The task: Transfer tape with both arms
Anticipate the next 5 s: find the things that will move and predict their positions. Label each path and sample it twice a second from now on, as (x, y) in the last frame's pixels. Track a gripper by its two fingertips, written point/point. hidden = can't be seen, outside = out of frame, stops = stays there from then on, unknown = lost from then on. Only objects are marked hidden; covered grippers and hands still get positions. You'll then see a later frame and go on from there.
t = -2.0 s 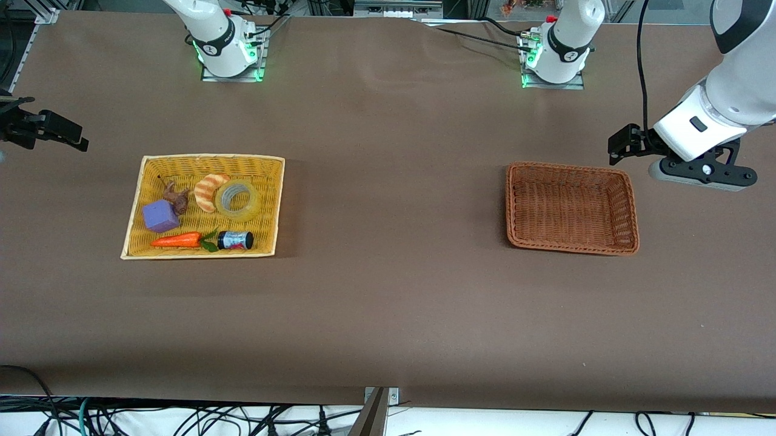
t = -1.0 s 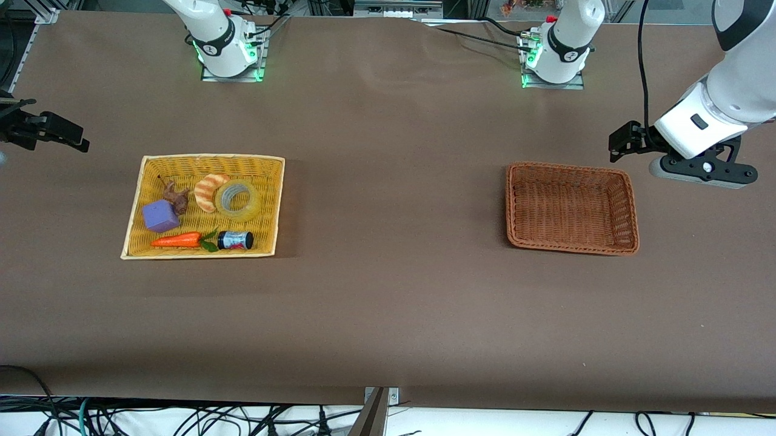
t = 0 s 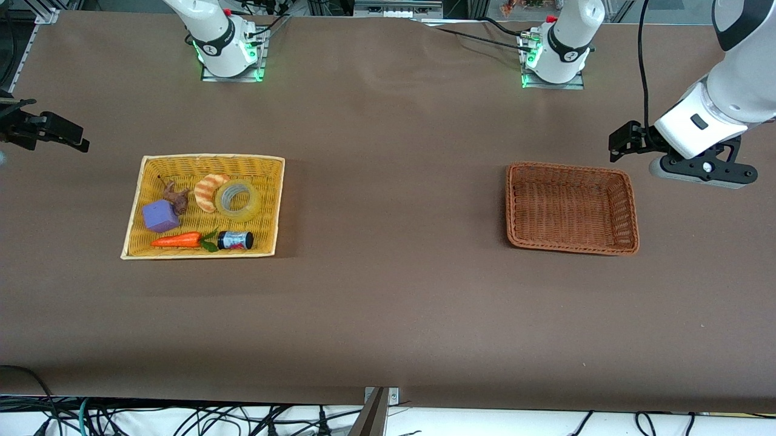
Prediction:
yellow tape roll: (238, 200) (238, 200) (238, 200) (238, 200) (238, 200) (238, 200) (238, 200) (238, 200) (238, 200) (238, 200) (259, 195)
robot's right gripper: (36, 146)/(85, 147) (36, 146)/(85, 147) (37, 146)/(85, 148) (46, 150)/(94, 151) (96, 170)/(137, 170) (181, 201)/(216, 202) (226, 197)/(256, 199) (231, 194)/(261, 197) (240, 194)/(260, 196) (250, 199)/(257, 200) (251, 194)/(259, 194)

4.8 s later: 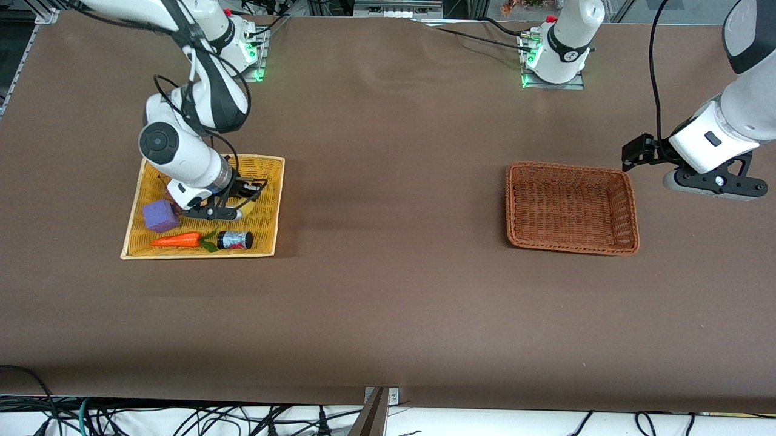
yellow tape roll: (239, 199) (291, 190) (368, 188) (391, 189) (397, 190) stops
robot's left gripper: (626, 166)/(673, 174) (626, 166)/(673, 174) (626, 166)/(672, 174) (625, 167)/(672, 174) (625, 167)/(672, 174) (625, 167)/(672, 175) (584, 170)/(629, 178) (507, 172)/(548, 175) (445, 176)/(481, 175) (398, 180)/(430, 179) (396, 184)/(425, 183)
robot's right gripper: (246, 198)/(253, 199) (300, 187)/(308, 188) (375, 187)/(383, 189) (404, 184)/(412, 186) (409, 193)/(416, 195) (405, 194)/(421, 198) (366, 206)/(402, 210) (186, 211)/(229, 210) (85, 191)/(133, 195) (26, 148)/(76, 158) (34, 135)/(85, 139)

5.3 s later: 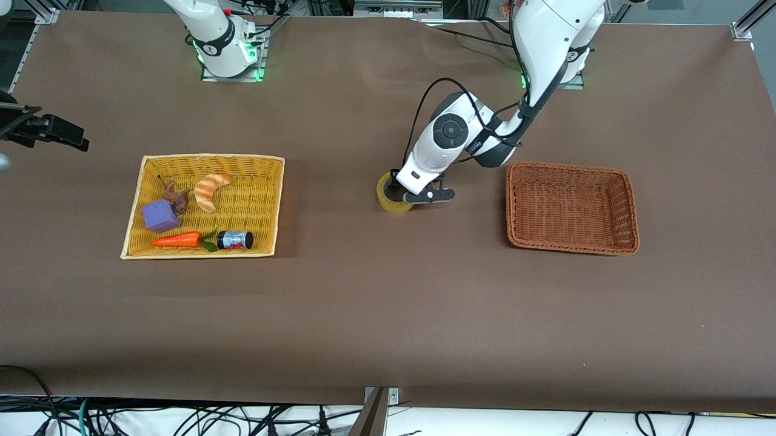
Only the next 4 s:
yellow tape roll: (396, 191) (421, 196) (445, 200) (516, 202) (552, 206) (553, 210) stops
robot's left gripper: (398, 184)/(421, 182) (410, 190)/(417, 189) (458, 199)/(466, 199) (550, 207)/(559, 209) (568, 211)/(576, 213) (562, 210)/(588, 218) (587, 178)/(628, 191) (620, 168)/(668, 181) (619, 170)/(667, 181)
robot's right gripper: (35, 143)/(85, 146) (40, 154)/(88, 156) (47, 157)/(93, 158) stops

